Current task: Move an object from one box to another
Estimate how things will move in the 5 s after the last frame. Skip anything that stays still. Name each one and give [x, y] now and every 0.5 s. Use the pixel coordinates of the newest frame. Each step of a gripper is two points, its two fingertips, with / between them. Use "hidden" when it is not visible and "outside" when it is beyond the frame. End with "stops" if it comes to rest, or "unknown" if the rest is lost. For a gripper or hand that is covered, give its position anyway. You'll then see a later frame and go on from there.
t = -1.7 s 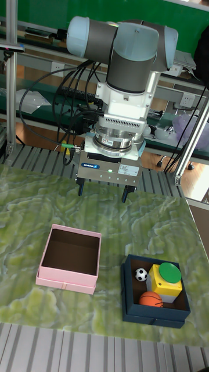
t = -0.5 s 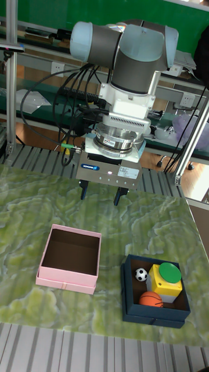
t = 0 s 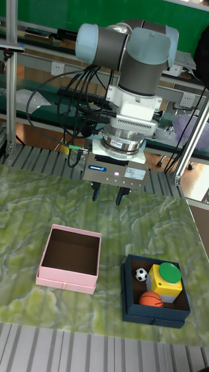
two-finger robot gripper: [94, 200]/[118, 205] [106, 203]/[118, 206] [115, 206]/[121, 207] [118, 208]/[128, 208] [119, 208]/[129, 209] [118, 208]/[128, 208] [116, 208]/[126, 208] [117, 209]/[127, 209] [114, 204]/[125, 204] [109, 195]/[119, 195] [105, 192]/[118, 193]

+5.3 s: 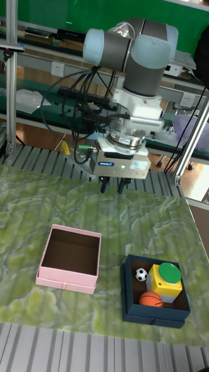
two-finger robot gripper: [103, 193]/[120, 194] [116, 208]/[129, 208] [126, 212]/[137, 212] [127, 223]/[145, 222] [138, 242]/[157, 242] [151, 266]/[172, 266] [152, 276]/[172, 276] [149, 281]/[169, 283] [147, 285]/[169, 288] [146, 287]/[174, 291] [145, 290]/[173, 295]

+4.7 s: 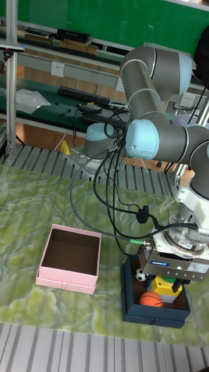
small orange basketball: [151, 303] [151, 303] [151, 303] [151, 303] [151, 303] [151, 303] [151, 303] [151, 304] [151, 303] [153, 298] [156, 291]
two-finger robot gripper: [146, 288]/[174, 292] [144, 292]/[173, 296] [142, 296]/[171, 300] [140, 299]/[168, 302] [139, 301]/[166, 305] [138, 302]/[165, 306] [138, 303]/[164, 307] [138, 304]/[163, 308] [138, 302]/[164, 307] [141, 296]/[166, 301] [144, 288]/[169, 293]

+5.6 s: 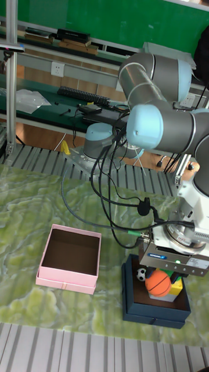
small orange basketball: [158, 283] [138, 270] [117, 257] [99, 251] [87, 248] [83, 253] [82, 262] [83, 267] [83, 269] [84, 271] [84, 272]
two-finger robot gripper: [147, 278]/[172, 283] [126, 265]/[151, 270] [106, 253]/[131, 256] [87, 248]/[112, 248] [76, 246]/[99, 243] [72, 246]/[97, 240] [71, 247]/[99, 238] [82, 250]/[110, 241] [100, 254]/[127, 247] [118, 257]/[144, 254] [132, 262]/[159, 260]

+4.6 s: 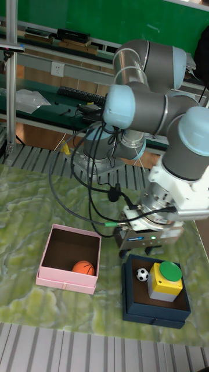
two-finger robot gripper: [122, 258]/[148, 255] [135, 263]/[161, 262] [148, 269]/[175, 268] [159, 273]/[186, 273] [159, 273]/[186, 274] [159, 273]/[186, 274] [157, 273]/[187, 274] [154, 273]/[188, 274] [155, 273]/[188, 275] [155, 273]/[186, 276] [156, 273]/[185, 276]

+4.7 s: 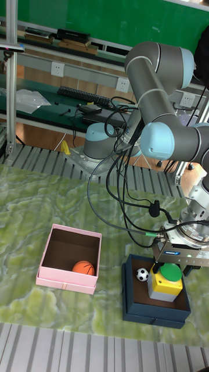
two-finger robot gripper: [155, 273]/[185, 276] [156, 273]/[184, 276] [157, 273]/[183, 276] [158, 273]/[183, 276] [158, 273]/[183, 276] [158, 274]/[183, 277] [159, 274]/[183, 278] [159, 275]/[183, 279] [159, 275]/[183, 279] [159, 275]/[183, 279] [160, 270]/[185, 274]

